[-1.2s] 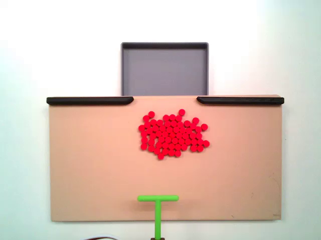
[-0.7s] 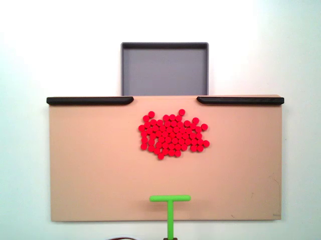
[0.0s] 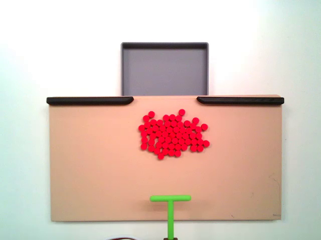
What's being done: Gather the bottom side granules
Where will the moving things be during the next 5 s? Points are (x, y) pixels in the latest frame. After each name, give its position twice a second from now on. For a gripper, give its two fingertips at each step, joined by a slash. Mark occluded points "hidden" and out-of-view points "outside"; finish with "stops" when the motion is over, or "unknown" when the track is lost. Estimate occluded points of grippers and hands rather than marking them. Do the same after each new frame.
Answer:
pile of red granules: (172, 135) (172, 135) (172, 135) (172, 135) (172, 135) (172, 135) (172, 135) (172, 133) (171, 129) stops
green T-shaped pusher with brown handle: (171, 229) (171, 229) (171, 228) (169, 224) (167, 211) (167, 204) (167, 198) (166, 186) (165, 172) (165, 170) (167, 184)
black robot gripper: outside outside outside outside (158, 224)/(177, 225) (158, 217)/(176, 218) (158, 210)/(176, 211) (157, 198)/(175, 199) (156, 184)/(175, 185) (156, 181)/(175, 182) (157, 196)/(176, 197)

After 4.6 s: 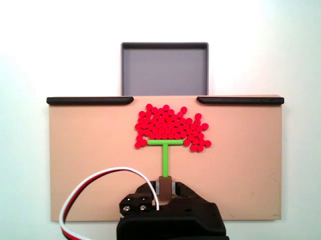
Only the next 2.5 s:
green T-shaped pusher with brown handle: (165, 170) (167, 186) (169, 200) (170, 202) (169, 205) (173, 205)
black robot gripper: (156, 181)/(175, 181) (158, 198)/(177, 200) (159, 213)/(179, 215) (159, 215)/(180, 217) (159, 220)/(180, 220) (162, 220)/(184, 221)

